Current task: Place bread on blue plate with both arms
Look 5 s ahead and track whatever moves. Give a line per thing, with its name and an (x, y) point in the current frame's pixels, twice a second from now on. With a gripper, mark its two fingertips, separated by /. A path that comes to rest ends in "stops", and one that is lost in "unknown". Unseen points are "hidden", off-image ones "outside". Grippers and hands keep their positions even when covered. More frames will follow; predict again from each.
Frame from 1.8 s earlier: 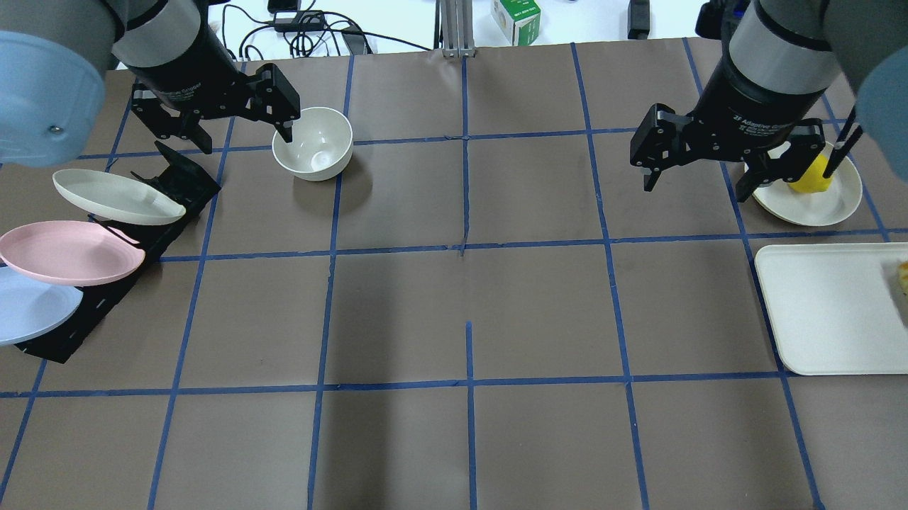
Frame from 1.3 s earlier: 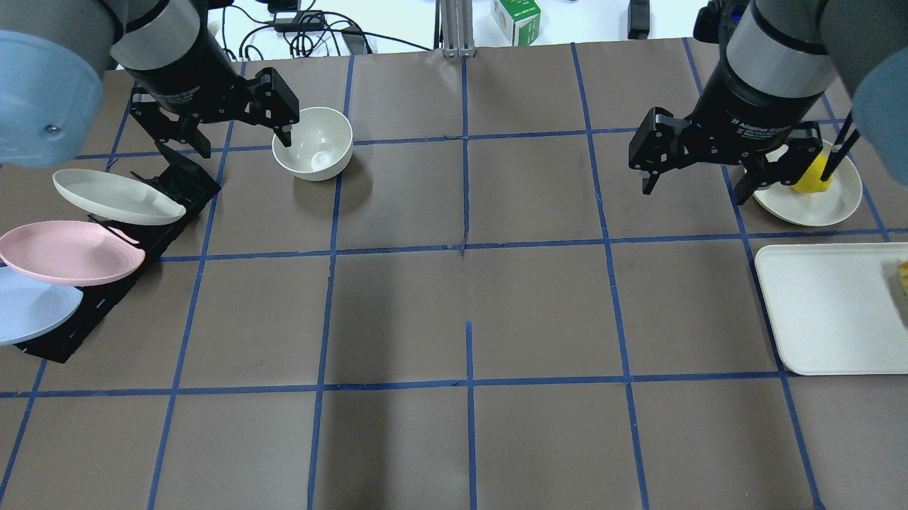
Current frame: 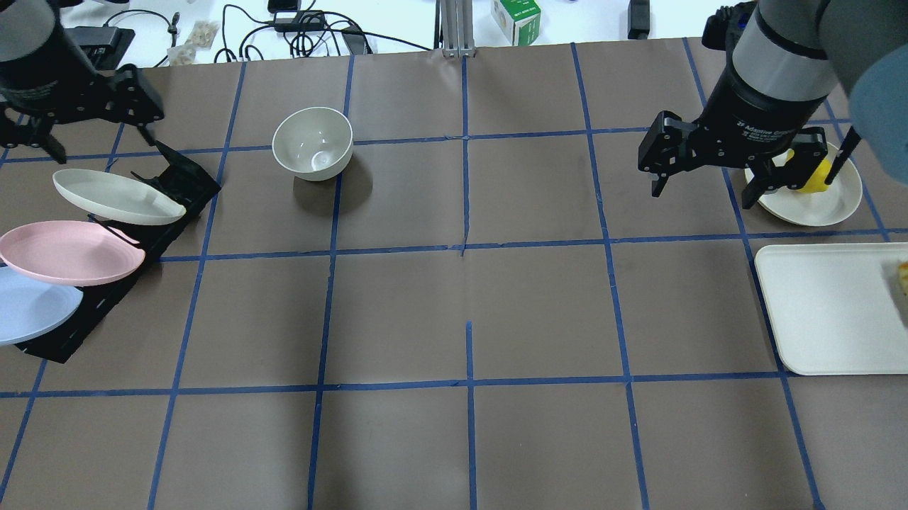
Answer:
striped bread loaf: (905, 279) (905, 279) (905, 279) (905, 279) (905, 279) (905, 279) (906, 279) (906, 268) (891, 254) (848, 246) (782, 231)
robot's left gripper: (64, 158)/(146, 141) outside/(11, 179) outside outside outside outside outside outside outside outside outside
robot's right gripper: (660, 193)/(743, 203) (751, 206)/(831, 210) (856, 239)/outside (907, 267)/outside outside outside outside outside outside (842, 245)/(851, 245) (779, 232)/(787, 233)

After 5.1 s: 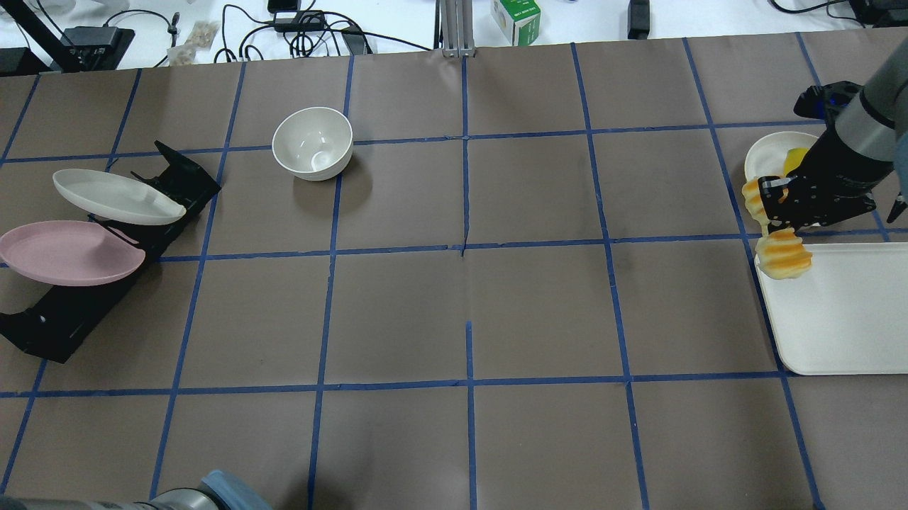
blue plate: hidden (60, 213) (259, 183) (396, 200) (430, 215) (454, 230) (468, 239) stops
striped bread loaf: (775, 229) (754, 224) (735, 218) (711, 216) (655, 218) (596, 221) (536, 221) (484, 223) (465, 235) (467, 241) (475, 239)
robot's left gripper: outside outside (193, 187)/(193, 187) (345, 202)/(345, 202) (411, 231)/(411, 231) (416, 238)/(422, 237) (367, 203)/(406, 192) (284, 172)/(339, 158) (233, 187)/(299, 175) (220, 198)/(288, 188) (219, 199)/(288, 188)
robot's right gripper: (777, 232)/(785, 233) (757, 228)/(765, 229) (736, 220)/(745, 221) (714, 219)/(723, 220) (664, 223)/(672, 224) (598, 218)/(605, 219) (531, 215)/(538, 216) (482, 218)/(489, 219) (467, 234)/(473, 235) (466, 245)/(473, 246) (449, 231)/(490, 238)

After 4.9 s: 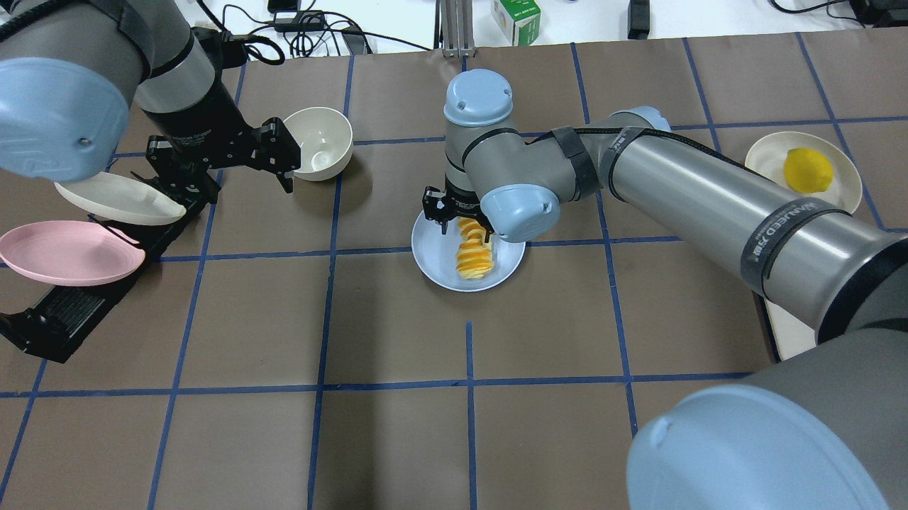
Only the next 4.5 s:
robot's left gripper: (219, 199)/(288, 188) (217, 198)/(286, 188) (216, 197)/(285, 187) (213, 192)/(283, 182) (220, 192)/(289, 182) (233, 197)/(303, 189) stops
robot's right gripper: (450, 235)/(488, 241) (468, 196)/(520, 207) (563, 173)/(626, 184) (640, 175)/(718, 183) (645, 179)/(726, 188) stops

